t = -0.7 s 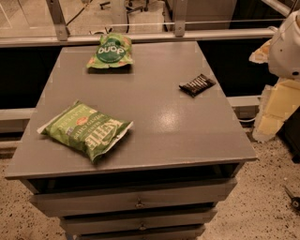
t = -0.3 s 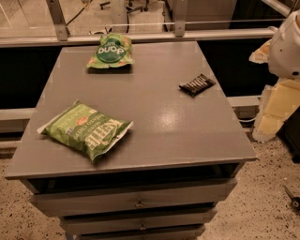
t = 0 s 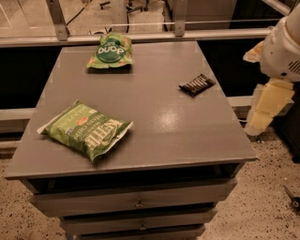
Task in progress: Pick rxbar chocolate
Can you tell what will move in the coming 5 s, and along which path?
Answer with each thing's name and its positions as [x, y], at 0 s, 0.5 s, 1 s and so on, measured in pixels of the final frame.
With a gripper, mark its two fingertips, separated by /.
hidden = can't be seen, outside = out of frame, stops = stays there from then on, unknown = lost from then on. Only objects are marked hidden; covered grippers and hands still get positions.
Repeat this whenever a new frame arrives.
black chocolate RXBAR: [197, 85] [197, 85] [197, 85] [197, 85] [197, 85] [197, 85] [196, 84] [196, 82] [197, 80] [197, 78] [196, 73]
robot gripper: [251, 133]/[248, 123] [236, 115]/[234, 106] [223, 107]/[222, 98] [211, 103]/[210, 94] [199, 100]/[199, 91] [194, 98]/[193, 88] [191, 95]/[189, 85] [190, 91]/[187, 82] [190, 89]/[184, 78] [190, 87]/[184, 77] [191, 83]/[183, 72]

